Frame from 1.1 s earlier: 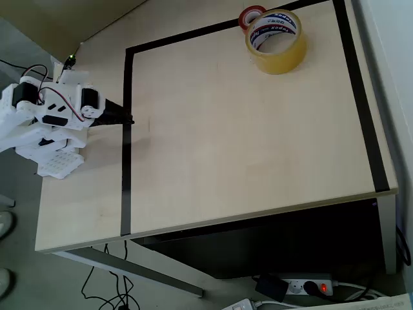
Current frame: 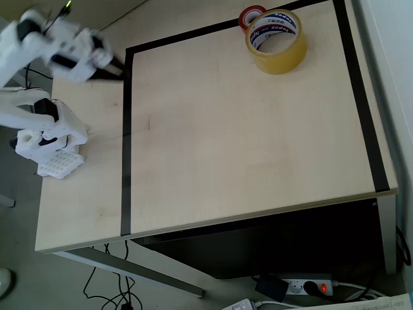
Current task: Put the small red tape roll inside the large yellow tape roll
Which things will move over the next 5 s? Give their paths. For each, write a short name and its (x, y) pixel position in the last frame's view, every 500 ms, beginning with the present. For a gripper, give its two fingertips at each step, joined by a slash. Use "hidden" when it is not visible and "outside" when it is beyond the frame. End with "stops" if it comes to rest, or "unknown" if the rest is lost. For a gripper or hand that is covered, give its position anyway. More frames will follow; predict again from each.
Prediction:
small red tape roll: (254, 21) (254, 21) (254, 21) (253, 21) (253, 22) (245, 31) (225, 51) (225, 51) (225, 51) (225, 51) (226, 45)
gripper: (130, 77)/(130, 77) outside outside (247, 3)/(247, 3) (247, 12)/(247, 12) (241, 27)/(241, 27) (219, 47)/(219, 46) (208, 39)/(225, 19) (199, 52)/(218, 35) (198, 58)/(217, 43) (202, 72)/(215, 63)

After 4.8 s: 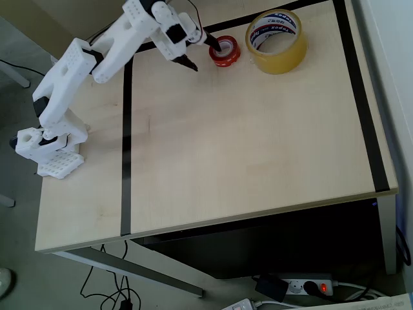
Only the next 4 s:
small red tape roll: (225, 51) (228, 36) (242, 16) (256, 12) (278, 35) (274, 50) stops
gripper: (198, 67)/(219, 53) (206, 65)/(210, 62) (240, 29)/(243, 24) (256, 25)/(258, 19) (256, 47)/(264, 34) (241, 59)/(251, 48) (177, 64)/(177, 64) (140, 80)/(140, 80) (131, 106)/(131, 106)

